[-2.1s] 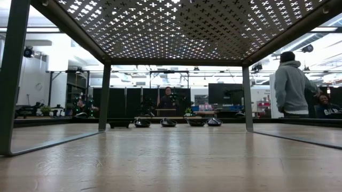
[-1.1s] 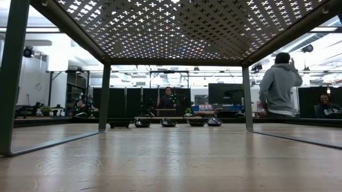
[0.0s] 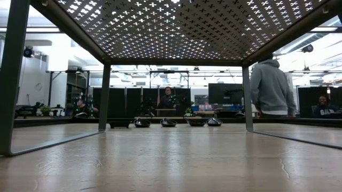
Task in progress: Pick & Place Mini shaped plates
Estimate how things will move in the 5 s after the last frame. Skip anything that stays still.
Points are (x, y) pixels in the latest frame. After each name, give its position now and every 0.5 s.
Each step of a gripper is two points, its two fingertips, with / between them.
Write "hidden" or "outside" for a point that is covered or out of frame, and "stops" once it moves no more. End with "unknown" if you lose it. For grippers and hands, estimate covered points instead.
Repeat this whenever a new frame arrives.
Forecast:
black mini plate: (119, 123) (119, 123) (119, 123) (119, 123) (119, 123) (119, 123) (119, 123) (119, 123) (119, 124) (122, 116) (123, 101)
left gripper: outside outside outside outside (103, 90)/(113, 85) (101, 112)/(109, 108) (101, 124)/(113, 120) (105, 124)/(113, 121) (109, 125)/(113, 122) (112, 115)/(115, 113) (113, 99)/(117, 97)

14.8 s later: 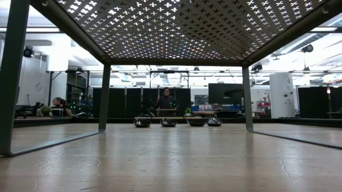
left gripper: outside outside outside outside (35, 69)/(49, 62) (34, 78)/(49, 75) (25, 91)/(38, 90) (15, 100)/(23, 97) (12, 101)/(20, 98) (13, 103)/(21, 100) (14, 104)/(24, 101)

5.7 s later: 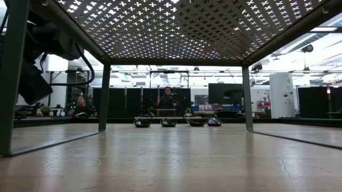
perforated metal shelf rack: (175, 64) (176, 64) (188, 65) stops
left gripper: (17, 106)/(28, 102) (25, 106)/(37, 103) (30, 97)/(42, 94) (29, 96)/(41, 94) (29, 95)/(42, 93) (30, 92)/(42, 89) (32, 91)/(46, 88) (38, 97)/(56, 91) outside outside outside

